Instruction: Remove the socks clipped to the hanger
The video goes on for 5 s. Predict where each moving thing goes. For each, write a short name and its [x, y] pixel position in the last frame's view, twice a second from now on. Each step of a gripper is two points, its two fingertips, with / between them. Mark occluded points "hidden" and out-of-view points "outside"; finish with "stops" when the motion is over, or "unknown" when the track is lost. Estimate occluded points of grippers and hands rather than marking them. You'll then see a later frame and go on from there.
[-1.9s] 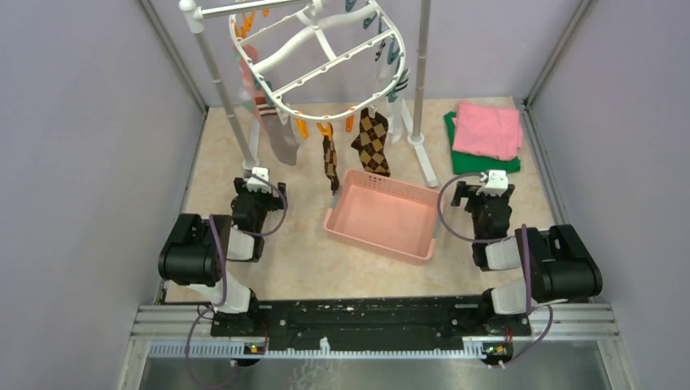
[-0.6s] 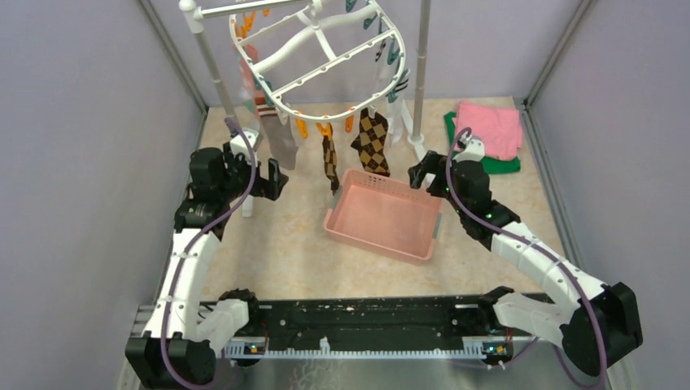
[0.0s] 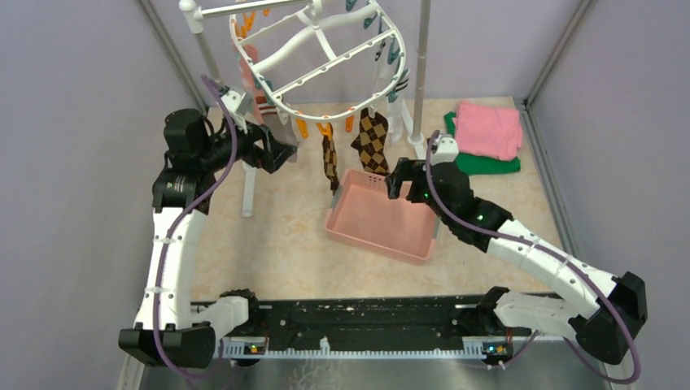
white round clip hanger: [318, 52] [318, 52] [318, 52] [316, 55] [312, 59] [305, 58] [303, 57] [308, 58] [306, 59] stops
pink sock with green patches: [251, 84] [251, 84] [251, 84] [250, 80] [247, 74] [248, 67] [258, 67] [282, 86] [273, 78] [266, 78] [259, 78]
grey sock with striped cuff: [277, 131] [277, 133] [277, 131] [275, 130] [271, 129] [258, 122] [249, 115] stops
brown argyle sock: [330, 161] [330, 161] [330, 161] [325, 165] [319, 172] [294, 168] [277, 166] [272, 170] [275, 156] stops
brown argyle sock: [371, 142] [371, 142] [371, 142] [367, 146] [363, 150] [349, 153] [336, 157] [328, 163] [323, 164] [317, 169] [316, 171]
white sock with black stripes: [396, 106] [396, 106] [395, 107] [392, 111] [389, 118] [378, 130] [366, 138] [361, 141] [358, 136] [364, 131] [370, 126]
robot's left gripper: [270, 132]/[295, 146] [263, 132]/[290, 145] [262, 134]/[289, 147] [264, 137]/[290, 152] [264, 136]/[290, 151] [254, 130]/[283, 143] [239, 116]/[272, 128] [212, 123]/[247, 128] [218, 121]/[241, 123] [220, 118]/[227, 118] [226, 121]/[236, 121]
robot's right gripper: [388, 177]/[420, 176] [402, 112]/[436, 114] [388, 61]/[417, 64] [390, 74]/[399, 75] [383, 86]/[389, 86] [356, 106]/[369, 107] [334, 119]/[347, 118] [326, 128]/[339, 126] [318, 137]/[330, 134] [323, 144]/[335, 141] [336, 156]/[353, 149]

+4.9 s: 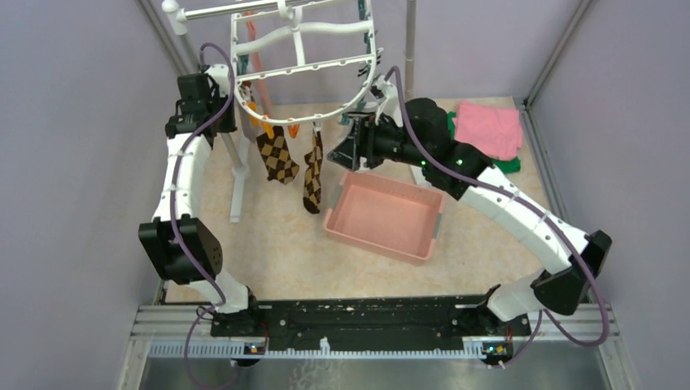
pink sock with green patches: [260, 78] [255, 84] [228, 91] [228, 95] [229, 101] [229, 100] [231, 96] [232, 101] [235, 103] [242, 115] [250, 128]
grey sock with striped cuff: [249, 113] [270, 131] [247, 137] [258, 139] [268, 144] [267, 144] [264, 140] [267, 142] [264, 146] [281, 146] [297, 147]
brown argyle sock: [276, 154] [303, 175] [308, 168] [322, 167] [331, 167] [329, 168] [327, 165] [325, 168] [333, 167] [358, 149] [383, 131]
brown argyle sock: [313, 173] [341, 150] [341, 160] [355, 144] [365, 134] [364, 136] [362, 138] [362, 139] [364, 137] [372, 125] [381, 113]
white sock with black stripes: [369, 126] [383, 126] [365, 108] [368, 98] [373, 95] [373, 98] [373, 97] [375, 95] [371, 91] [365, 83] [359, 74]
robot's left gripper: [227, 120]/[234, 121] [212, 120]/[247, 125] [212, 120]/[247, 128] [218, 117]/[252, 127] [208, 111]/[245, 120] [198, 110]/[237, 118] [197, 113]/[236, 120] [199, 118]/[237, 125] stops
robot's right gripper: [328, 155]/[345, 148] [392, 114]/[417, 106] [377, 111]/[392, 100] [370, 113]/[372, 111] [370, 129]/[394, 118] [317, 174]/[334, 161] [335, 148]/[335, 148] [374, 124]/[385, 122] [332, 145]/[357, 133] [315, 163]/[325, 157] [359, 122]/[360, 122]

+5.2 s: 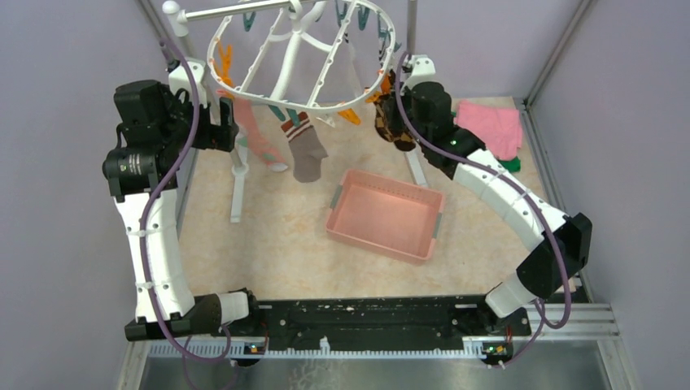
white round clip hanger: [300, 53] [298, 56] [294, 60] stops
pink sock with green patches: [253, 134] [257, 167] [282, 162] [276, 159] [286, 156] [280, 154] [276, 154] [279, 157] stops
grey sock with striped cuff: [305, 148] [321, 159] [350, 146] [326, 156] [340, 148] stops
brown argyle sock: [395, 122] [399, 120] [395, 125] [389, 124] [377, 117] [391, 117] [375, 121] [391, 128] [380, 122] stops
brown argyle sock: [385, 108] [369, 97] [373, 78] [367, 90] [372, 91] [370, 99] [369, 96] [368, 104] [368, 91] stops
white sock with black stripes: [356, 70] [347, 56] [340, 65] [345, 61] [345, 77] [345, 79] [343, 79] [344, 79] [342, 74] stops
robot's left gripper: [197, 119]/[236, 128] [206, 128]/[242, 136] [249, 140]/[263, 145] [264, 146]/[264, 146] [268, 142]/[268, 142] [269, 144]/[269, 144] [266, 145]/[266, 145] [263, 143]/[269, 146] [243, 122]/[271, 132] [238, 118]/[260, 122] [238, 116]/[261, 117]
robot's right gripper: [385, 105]/[386, 105] [407, 92]/[408, 92] [403, 93]/[403, 93] [390, 93]/[420, 94] [331, 158]/[363, 139] [286, 167]/[313, 142] [266, 187]/[291, 161] [273, 149]/[273, 149] [277, 153]/[278, 153] stops

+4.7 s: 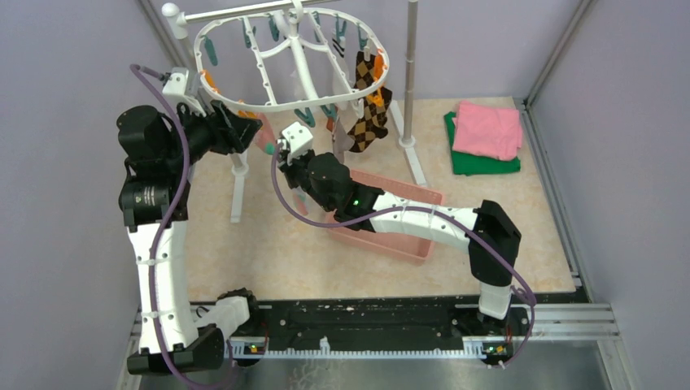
pink sock with green patches: [282, 159] [282, 159] [282, 159] [281, 160] [280, 161] [295, 168] [335, 161] [384, 168] [389, 214] stops
grey sock with striped cuff: [340, 147] [338, 146] [339, 145] [338, 145] [337, 144] [337, 145] [336, 147] [331, 151] [330, 152] [329, 156] [331, 159]
brown argyle sock: [370, 122] [390, 121] [379, 122] [381, 121] [378, 121] [374, 122] [373, 122] [373, 122] [374, 123] [377, 122] [381, 121]
robot's left gripper: [240, 117]/[260, 120] [236, 115]/[259, 117] [240, 113]/[259, 114] [246, 112]/[255, 112] [248, 110]/[252, 110] [245, 109]/[250, 109] [243, 109]/[248, 109] [241, 109]/[247, 109] [240, 109]/[246, 109] [238, 110]/[243, 110] [220, 111]/[252, 111]
robot's right gripper: [277, 155]/[278, 154] [277, 156]/[278, 156] [276, 158]/[277, 157] [274, 159]/[275, 158] [274, 159]/[274, 158] [290, 157]/[291, 156] [331, 156]/[332, 155] [388, 152]/[389, 152] [369, 192]/[400, 182] [319, 141]/[351, 126] [324, 148]/[325, 147]

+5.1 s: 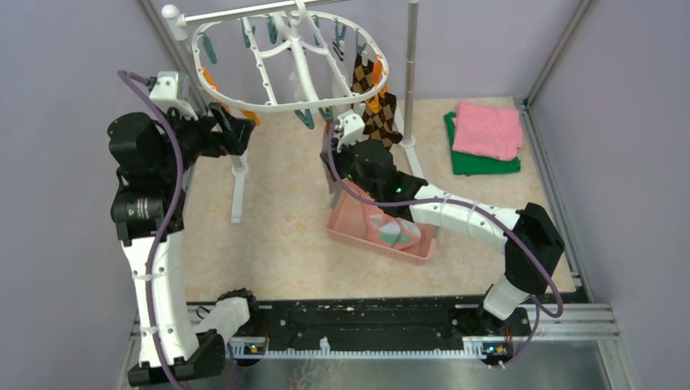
grey sock with striped cuff: [333, 159] [301, 157] [287, 158] [277, 163] [273, 171] [276, 169] [277, 171] [280, 173] [285, 177] stops
brown argyle sock: [382, 121] [377, 126] [375, 129] [374, 126] [373, 122] [374, 135] [374, 128] [374, 124] stops
robot's left gripper: [218, 118]/[252, 120] [242, 149]/[271, 157] [260, 177]/[283, 191] [263, 171]/[277, 181] [264, 171]/[264, 171] [265, 171]/[265, 171] [266, 172]/[266, 172] [272, 175]/[272, 175] [277, 177]/[277, 177] stops
robot's right gripper: [321, 153]/[322, 153] [291, 154]/[291, 154] [278, 162]/[278, 162] [265, 156]/[266, 155] [280, 166]/[303, 159] [301, 118]/[321, 111] [291, 113]/[315, 105] [298, 122]/[322, 114] [297, 113]/[318, 107] [295, 110]/[311, 106] [299, 106]/[306, 104]

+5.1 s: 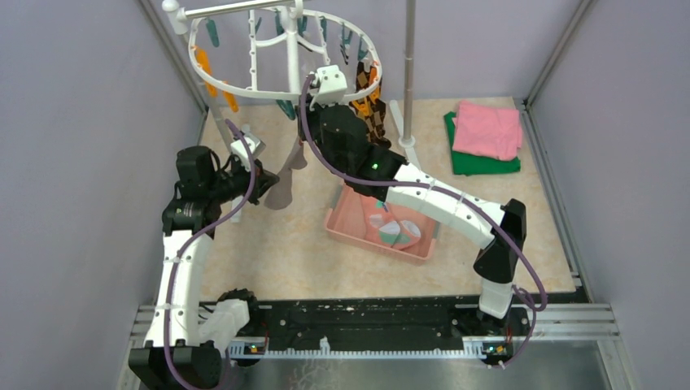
grey sock with striped cuff: [286, 177] [290, 195] [304, 203] [329, 203] [348, 211] [364, 222] stops
brown argyle sock: [373, 120] [372, 121] [376, 118] [379, 115] [383, 110] [379, 112] [373, 118] [378, 120] [373, 124] [368, 137] [370, 141]
brown argyle sock: [365, 96] [365, 98] [367, 93] [369, 88] [372, 84] [367, 94] [362, 104] [365, 105] [359, 102] [356, 118] [365, 117]
white sock with black stripes: [344, 81] [345, 82] [344, 77] [342, 71] [344, 65] [342, 70] [338, 81] [341, 85] [332, 84] [340, 94] [344, 95]
robot's left gripper: [279, 178]/[279, 178] [279, 188]/[279, 188] [297, 178]/[297, 178] [330, 185]/[330, 185] [337, 182]/[349, 196] [317, 190]/[335, 206] [305, 189]/[325, 209] [302, 190]/[320, 215] [288, 154]/[314, 178] [258, 125]/[292, 141] [254, 125]/[289, 140]
robot's right gripper: [298, 106]/[305, 104] [294, 109]/[301, 107] [292, 114]/[300, 112] [303, 115]/[310, 114] [317, 119]/[325, 117] [306, 128]/[313, 126] [300, 128]/[307, 126] [293, 121]/[309, 115] [314, 149]/[342, 136] [381, 144]/[406, 137] [366, 146]/[383, 135]

